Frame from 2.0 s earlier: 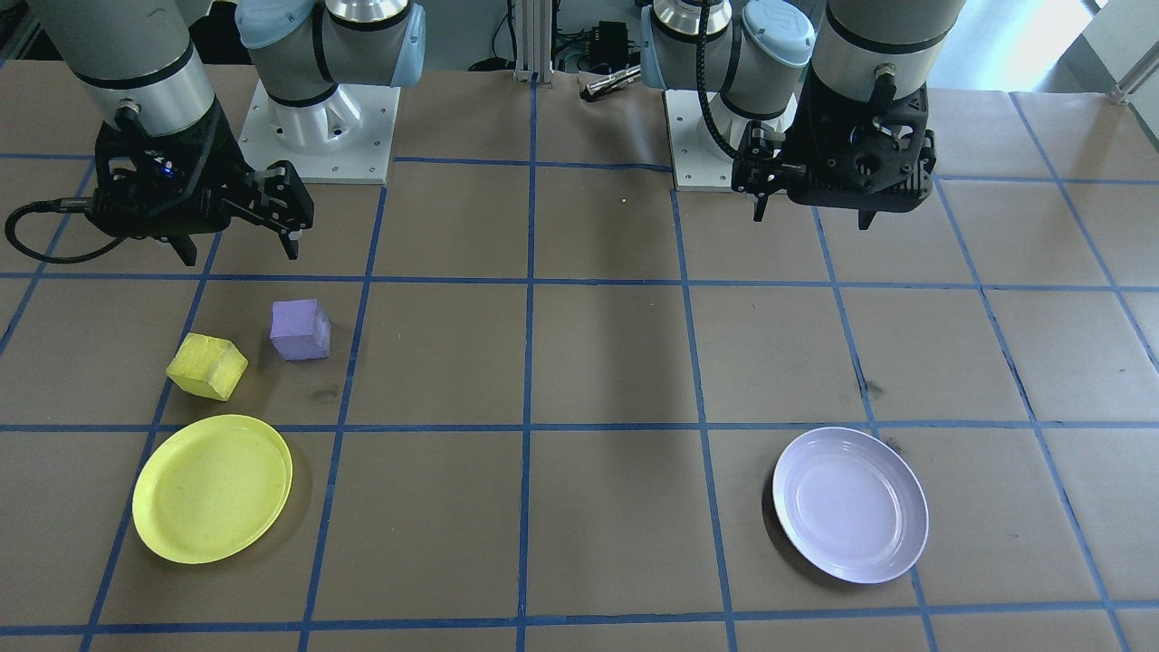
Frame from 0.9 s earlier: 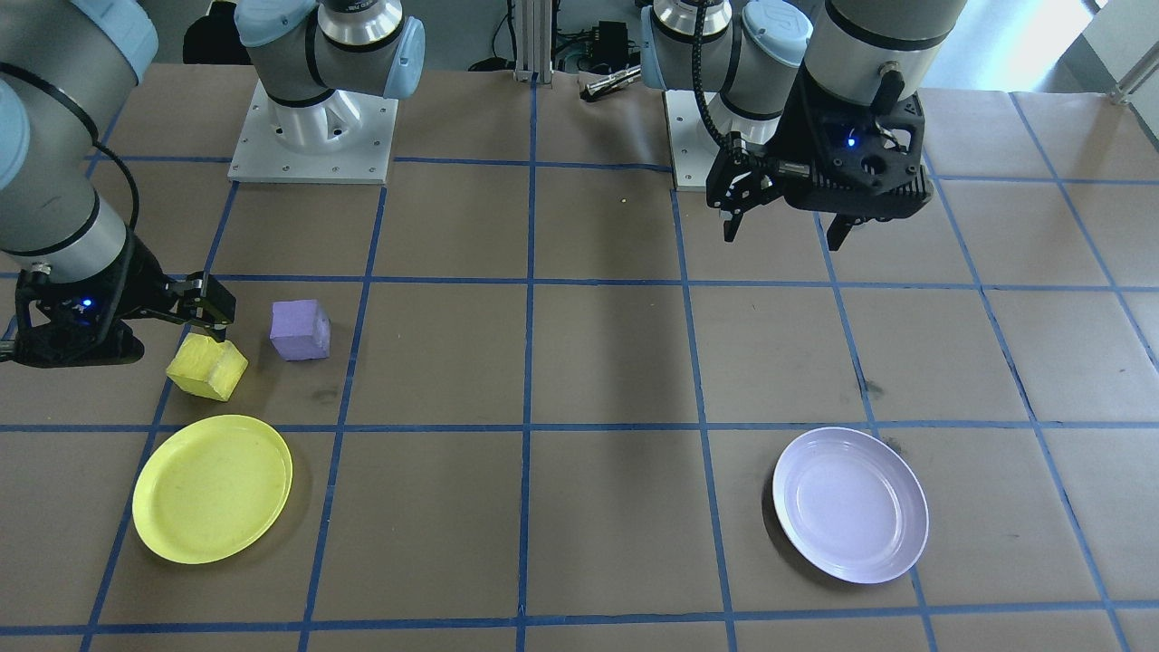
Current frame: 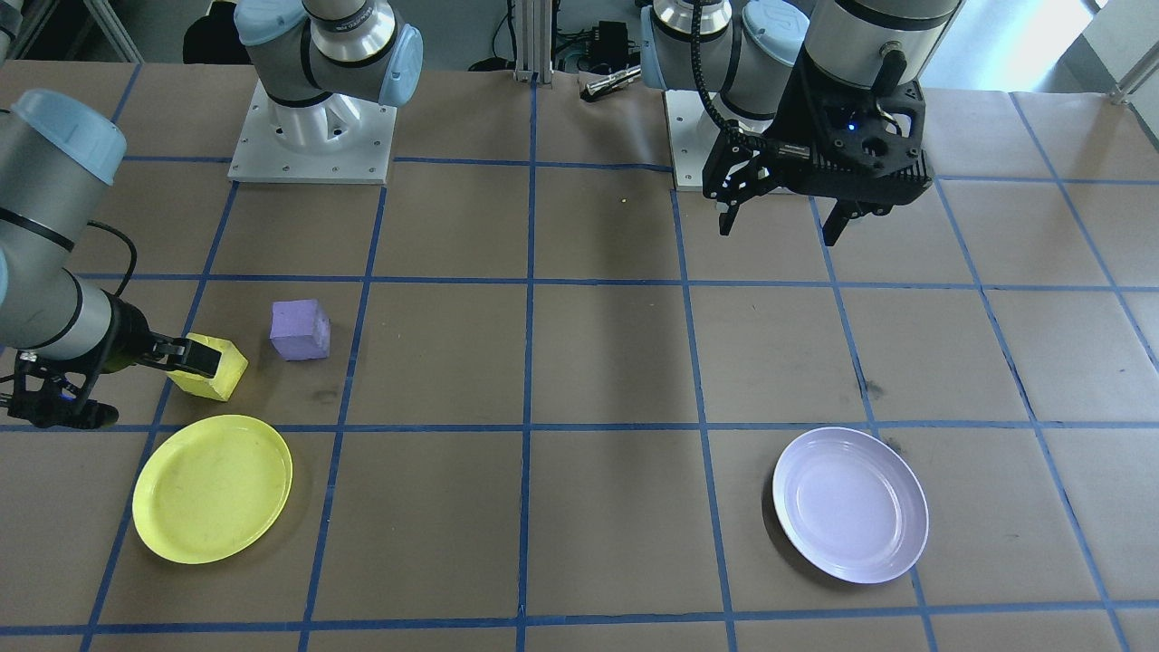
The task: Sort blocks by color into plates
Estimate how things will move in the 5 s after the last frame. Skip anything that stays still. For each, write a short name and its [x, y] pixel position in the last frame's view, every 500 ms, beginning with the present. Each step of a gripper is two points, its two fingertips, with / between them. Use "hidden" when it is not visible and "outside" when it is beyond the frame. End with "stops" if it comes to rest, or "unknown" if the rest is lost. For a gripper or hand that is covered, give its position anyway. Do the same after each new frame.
yellow block: [206, 366] [206, 366] [202, 365] [194, 364] [195, 384] [203, 422] [212, 461] [215, 478] stops
left gripper: [185, 348]/[219, 366] [209, 347]/[236, 366] [216, 345]/[239, 364] [207, 345]/[228, 360] [206, 365]/[227, 372] [213, 405]/[235, 398] [220, 445]/[243, 424] [239, 409]/[265, 393] [263, 358]/[289, 351] [283, 346]/[305, 341] [303, 335]/[321, 330]
right gripper: [724, 235]/[829, 244] [723, 249]/[829, 257] [724, 257]/[831, 264] [727, 259]/[834, 267] [728, 260]/[835, 267] [729, 257]/[836, 264] stops

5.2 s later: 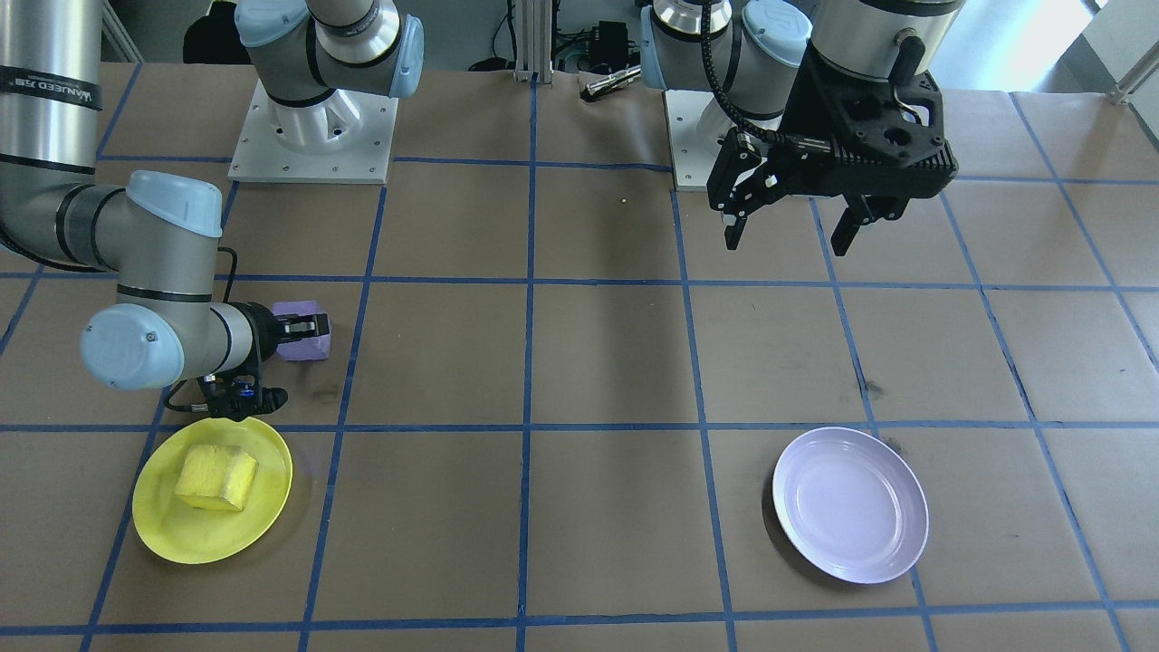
purple block: [301, 330] [368, 336] [436, 343] [497, 350] [551, 358] [592, 365] [596, 369] [600, 372] stops
left gripper: [311, 330]/[328, 326] [377, 335]/[398, 324] [443, 341]/[468, 322] [501, 347]/[531, 324] [553, 354]/[588, 329] [557, 354]/[601, 331] [436, 338]/[502, 321] [316, 321]/[404, 311] [228, 305]/[332, 300] [216, 289]/[322, 285] [212, 291]/[320, 287]
right gripper: [732, 248]/[838, 254] [730, 252]/[837, 258] [729, 255]/[836, 262] [727, 260]/[834, 267] [726, 265]/[832, 271] [721, 269]/[827, 275] [707, 270]/[811, 279] [694, 272]/[795, 283] [667, 276]/[762, 292] [607, 283]/[689, 310] [586, 323]/[663, 349]

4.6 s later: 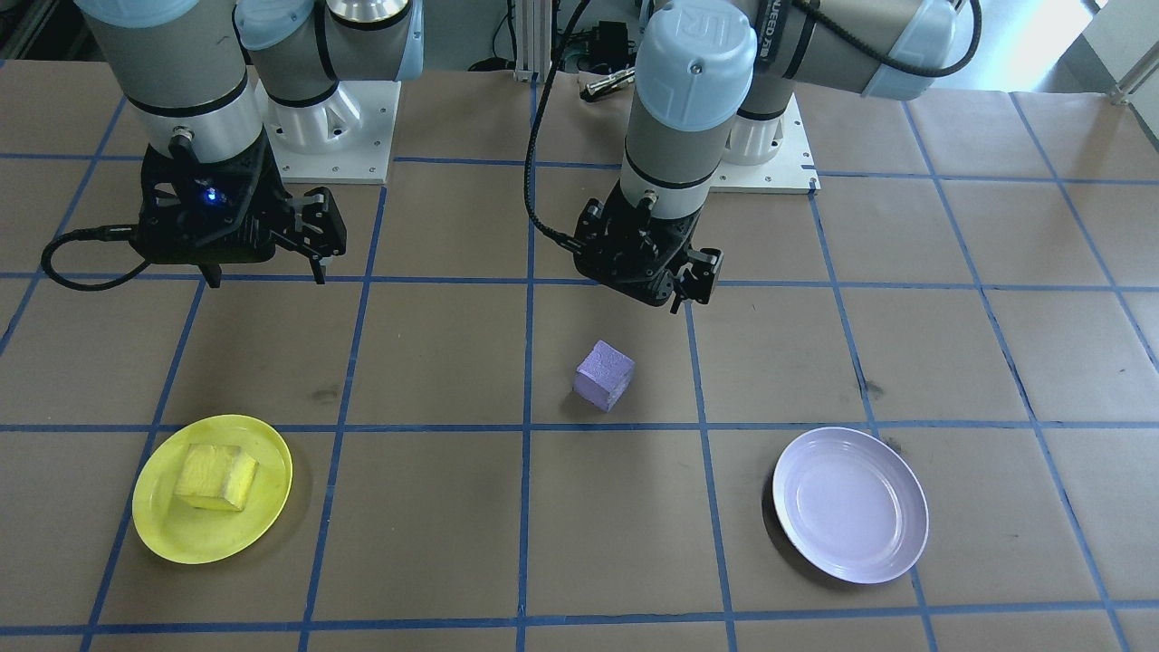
purple block: [603, 375] [603, 375] [603, 375] [603, 375] [603, 375] [603, 375] [600, 375] [600, 376] [666, 404] [732, 433] [793, 463]
right gripper: [596, 284]/[675, 313] [583, 332]/[660, 358] [570, 379]/[645, 402] [570, 377]/[639, 398] [570, 374]/[633, 393] [571, 371]/[626, 388] [573, 371]/[622, 388] [579, 372]/[620, 390] [643, 400]/[690, 416] [708, 428]/[760, 442] [770, 452]/[807, 475]

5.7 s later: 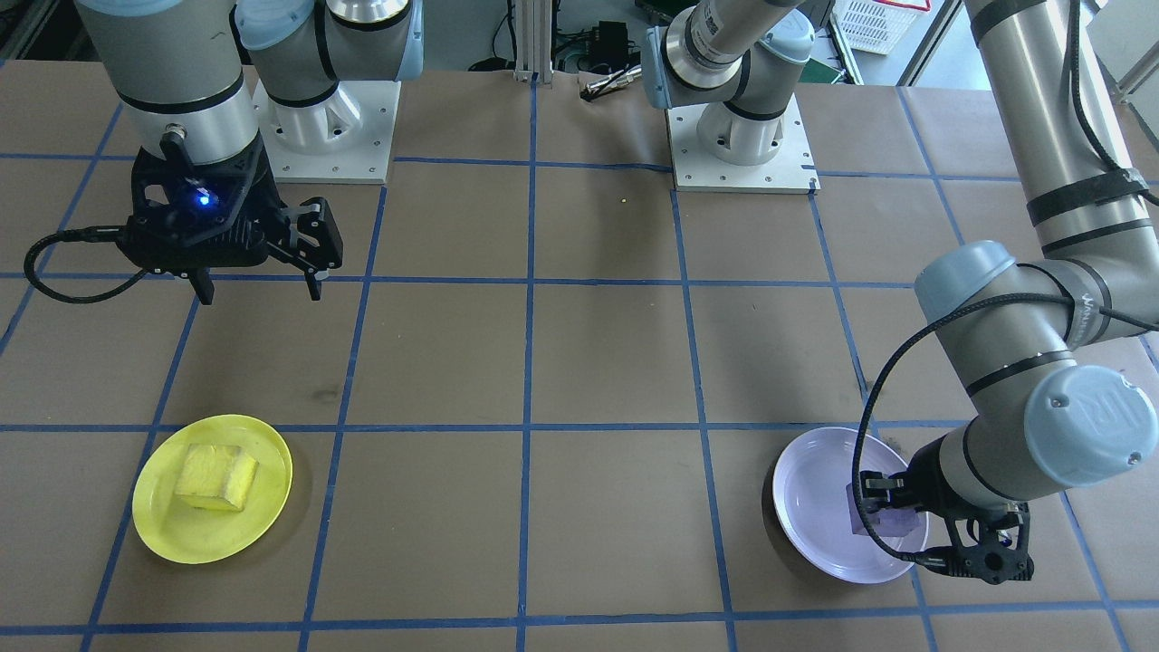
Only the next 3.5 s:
right gripper: [858, 485]/[866, 523] [845, 488]/[859, 526] [831, 490]/[853, 528] [815, 430]/[866, 455] [799, 351]/[886, 359] [785, 292]/[897, 289] [776, 289]/[886, 286] [766, 285]/[875, 283]

